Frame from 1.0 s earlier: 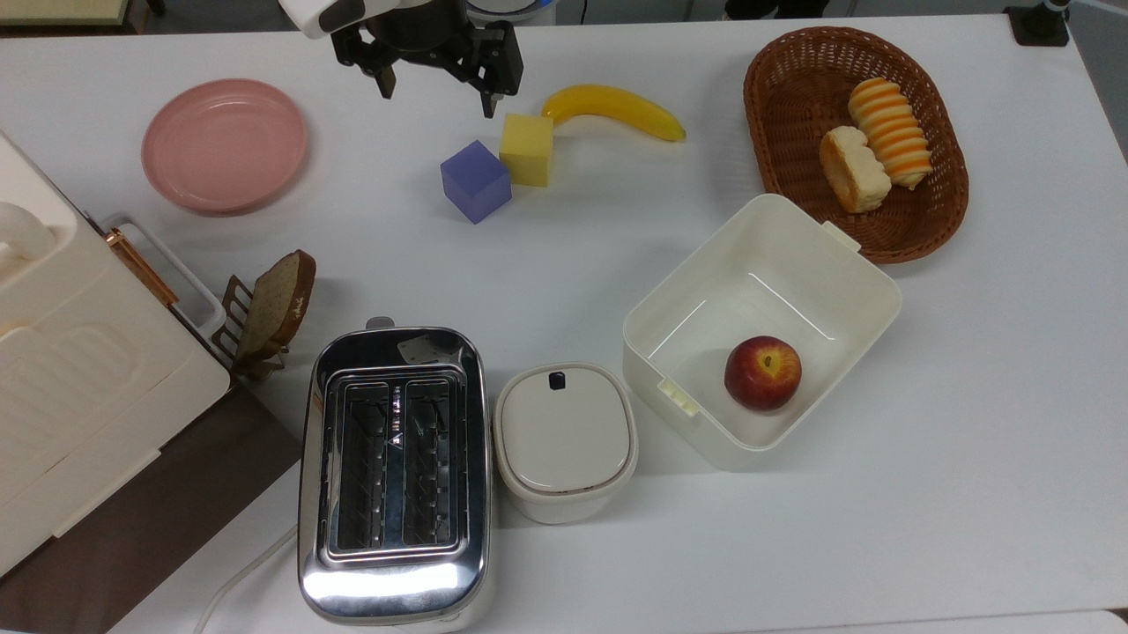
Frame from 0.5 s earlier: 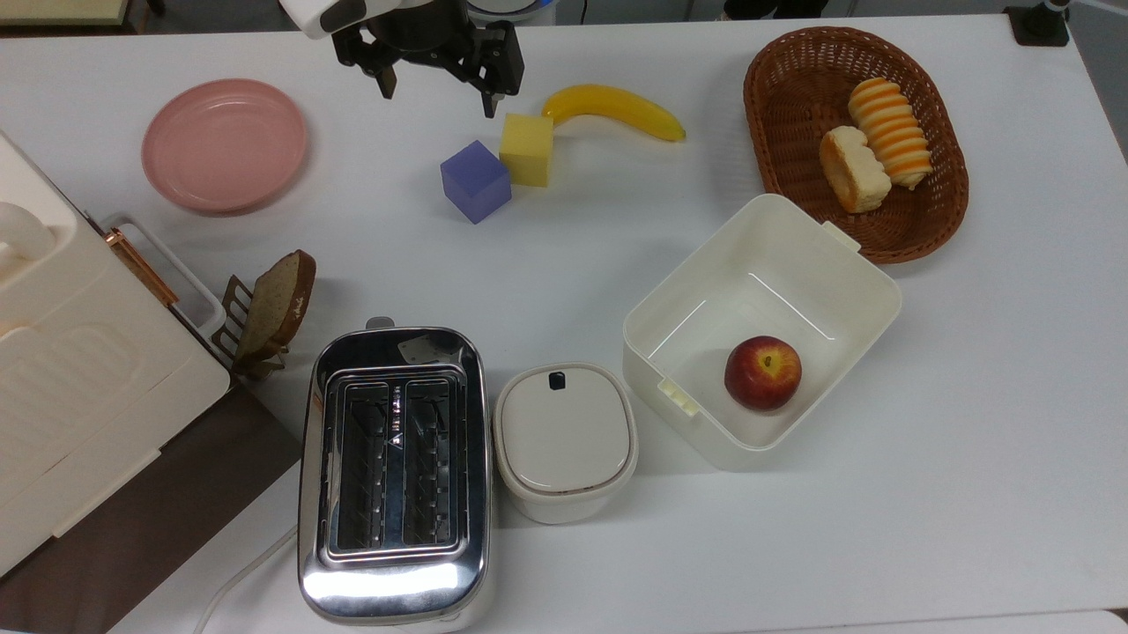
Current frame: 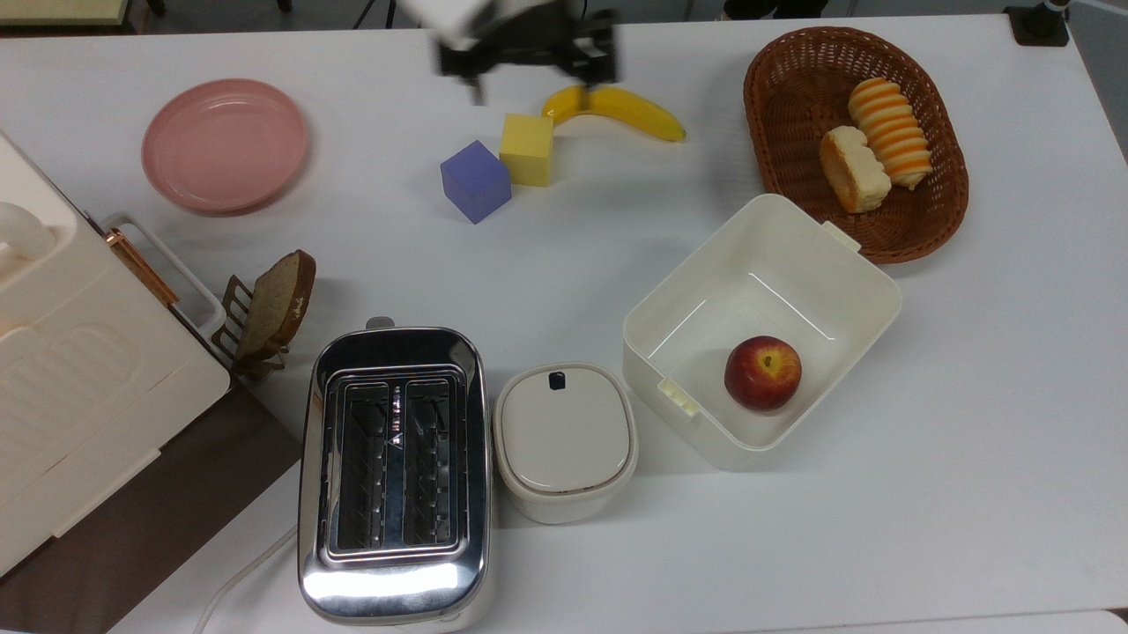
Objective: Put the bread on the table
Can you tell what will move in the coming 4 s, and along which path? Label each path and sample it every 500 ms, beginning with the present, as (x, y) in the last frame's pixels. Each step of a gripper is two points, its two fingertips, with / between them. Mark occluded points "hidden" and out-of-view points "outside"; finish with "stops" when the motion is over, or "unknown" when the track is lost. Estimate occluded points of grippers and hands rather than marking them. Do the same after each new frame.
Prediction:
pale bread roll with golden top: (855, 169) (855, 169) (855, 169) (855, 169) (857, 167) (726, 98) (573, 196) (556, 200) (555, 204)
yellow cube: (527, 150) (527, 150) (527, 150) (527, 150) (527, 150) (527, 150) (518, 146) (502, 139) (502, 139)
gripper: (484, 99)/(579, 102) (693, 79)/(776, 60) (785, 110)/(859, 97) (825, 149)/(889, 140) (854, 152)/(872, 150) (723, 74)/(734, 72) (507, 116)/(586, 109) (357, 81)/(450, 70) (324, 38)/(420, 38)

